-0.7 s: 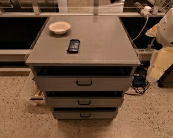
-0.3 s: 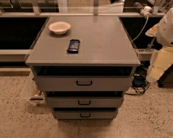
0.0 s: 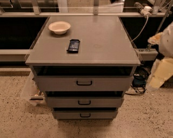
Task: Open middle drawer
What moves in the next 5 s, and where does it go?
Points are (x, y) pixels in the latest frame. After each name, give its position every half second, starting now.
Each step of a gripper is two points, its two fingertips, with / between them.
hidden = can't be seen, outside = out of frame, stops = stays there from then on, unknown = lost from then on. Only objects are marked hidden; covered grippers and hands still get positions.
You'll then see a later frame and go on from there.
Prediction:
robot gripper: (148, 41)/(150, 89) (145, 59)/(136, 114) (133, 83)/(118, 130) (120, 108)/(104, 137) (115, 115)/(101, 137) (120, 111)/(105, 137) (120, 105)/(105, 129) (119, 100)/(104, 122) (118, 100)/(104, 122) (113, 96)/(101, 116) (109, 91)/(97, 109)

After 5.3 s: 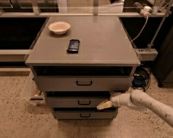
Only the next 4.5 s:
grey drawer front with black handle: (85, 102) (85, 102) (85, 102) (85, 103) (84, 106) (84, 111) (84, 118) (84, 123) (84, 125) (84, 128)
robot gripper: (109, 90)/(98, 108) (109, 91)/(97, 109) (109, 91)/(98, 109) (108, 92)/(98, 111) (107, 96)/(99, 118) (106, 102)/(100, 125) (103, 108)/(99, 131) (100, 113)/(97, 135) (98, 115)/(96, 137) (99, 117)/(97, 137)

